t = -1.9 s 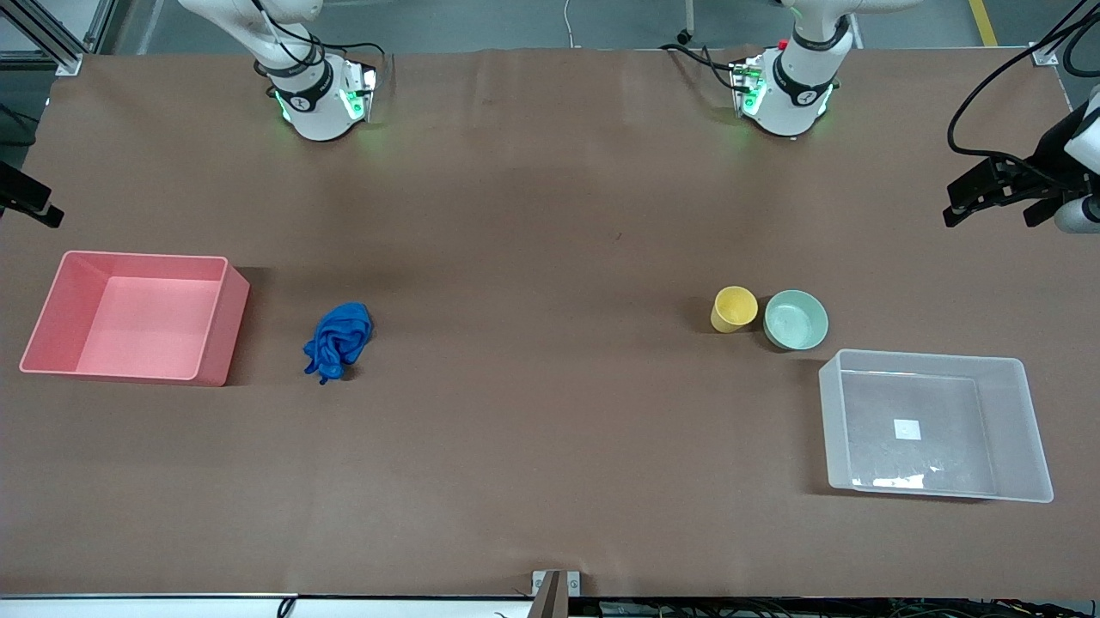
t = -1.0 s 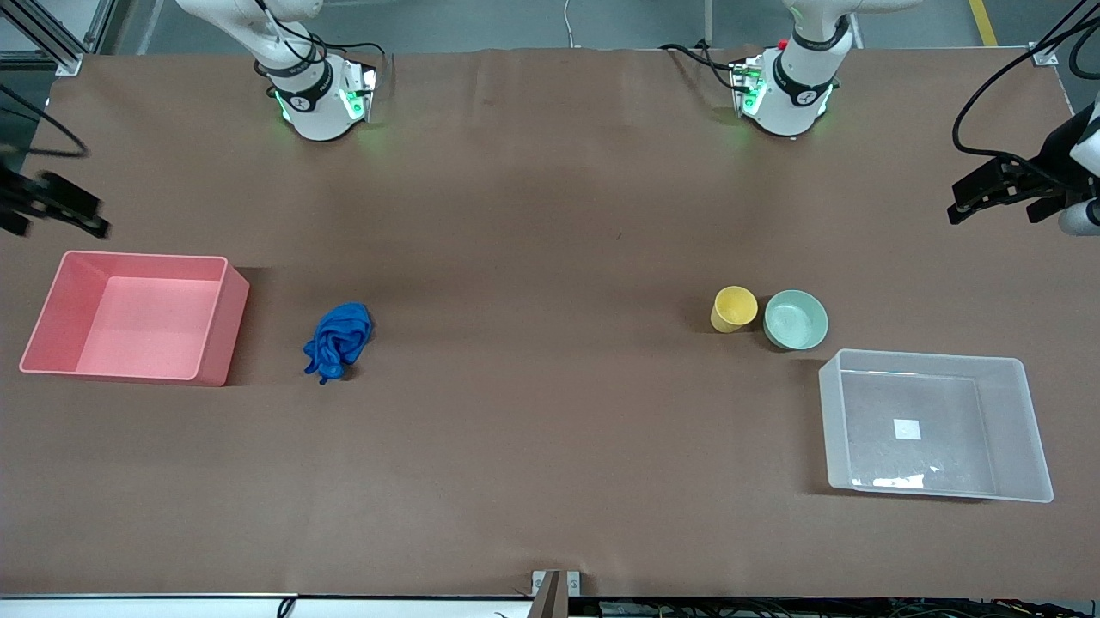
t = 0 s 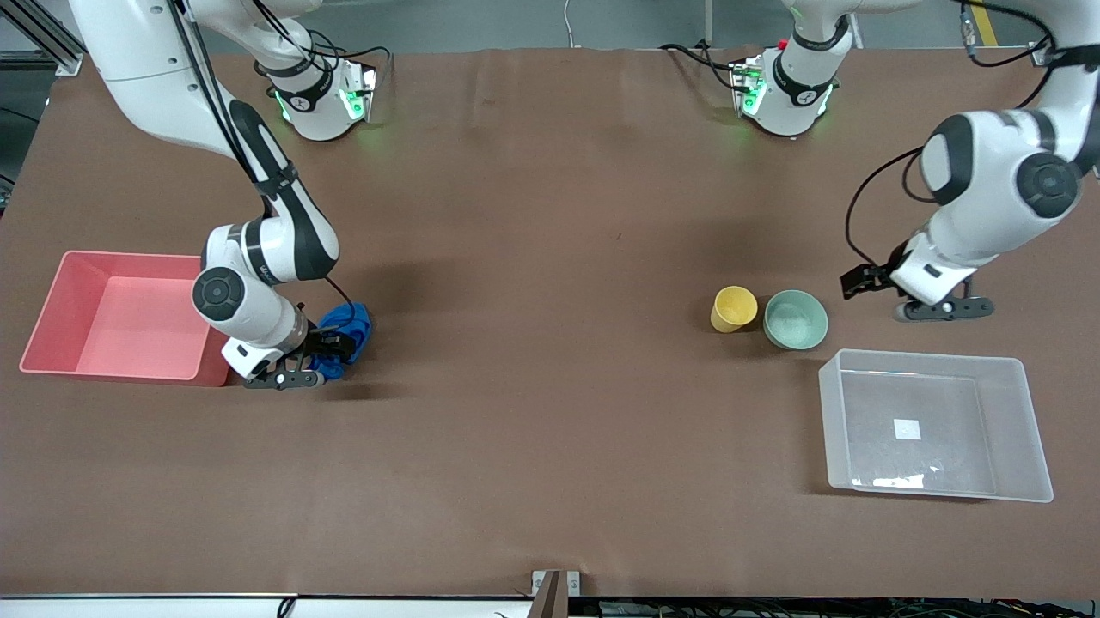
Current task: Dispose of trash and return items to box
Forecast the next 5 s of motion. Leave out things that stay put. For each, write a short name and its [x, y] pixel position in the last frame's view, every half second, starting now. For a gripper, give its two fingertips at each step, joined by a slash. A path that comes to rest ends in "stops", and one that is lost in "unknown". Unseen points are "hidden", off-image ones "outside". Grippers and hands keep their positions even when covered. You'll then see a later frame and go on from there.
crumpled blue cloth: [339, 340] [339, 342] [310, 338] [205, 315] [112, 295] [149, 309] [175, 317] stops
mint green bowl: [796, 319] [796, 319] [796, 319] [801, 311] [832, 314] [887, 375] [905, 427] [881, 422] stops
robot's left gripper: [847, 295]/[897, 293] [819, 308]/[863, 305] [807, 317]/[840, 315] [815, 317]/[818, 317] [854, 303]/[856, 303] [927, 384]/[929, 383] [930, 427]/[931, 427] [898, 419]/[903, 418] [926, 414]/[964, 413] [882, 337]/[939, 341] [780, 291]/[830, 300]
robot's right gripper: [302, 356]/[346, 353] [311, 351]/[344, 350] [313, 354]/[319, 354] [165, 317]/[173, 317] [74, 303]/[82, 303] [125, 316]/[131, 316] [156, 322]/[169, 321] [108, 329]/[157, 325] [42, 307]/[108, 307] [13, 238]/[83, 249] outside/[61, 218]

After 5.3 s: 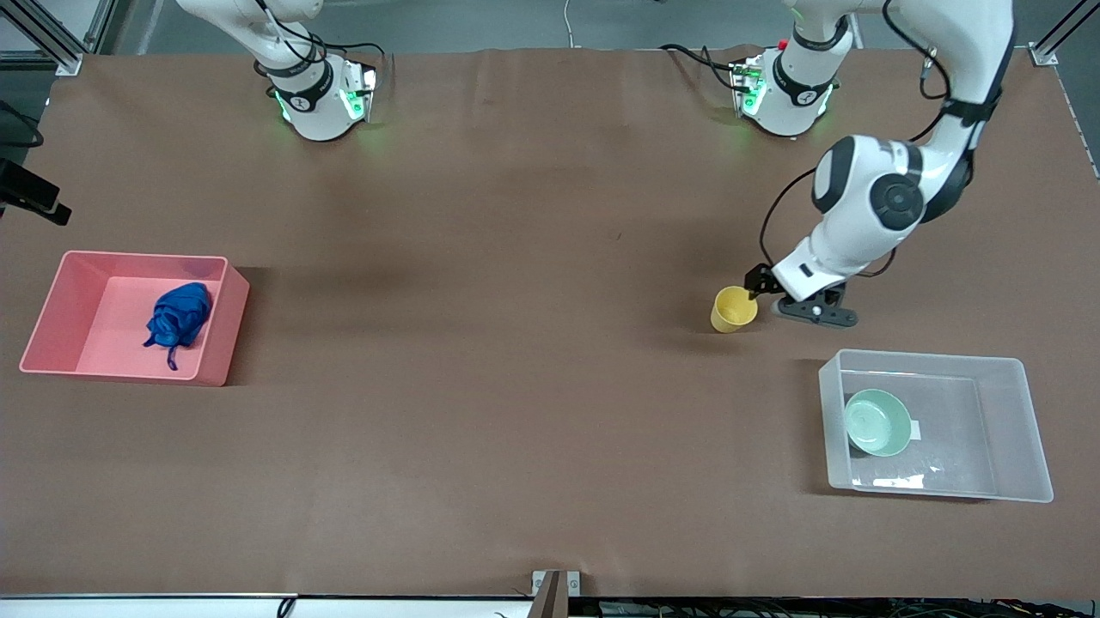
yellow cup: [734, 309] [747, 312] [759, 315] [802, 342] [868, 388] [894, 410] stops
robot's left gripper: [753, 296]/[798, 305] [739, 307]/[767, 312] [751, 315]/[753, 315] [860, 349]/[862, 350] [931, 411]/[933, 411] [906, 413]/[911, 414] [921, 413]/[964, 418] [917, 352]/[979, 355] [926, 261]/[994, 264] [941, 220]/[1011, 220] [948, 221]/[1021, 219]

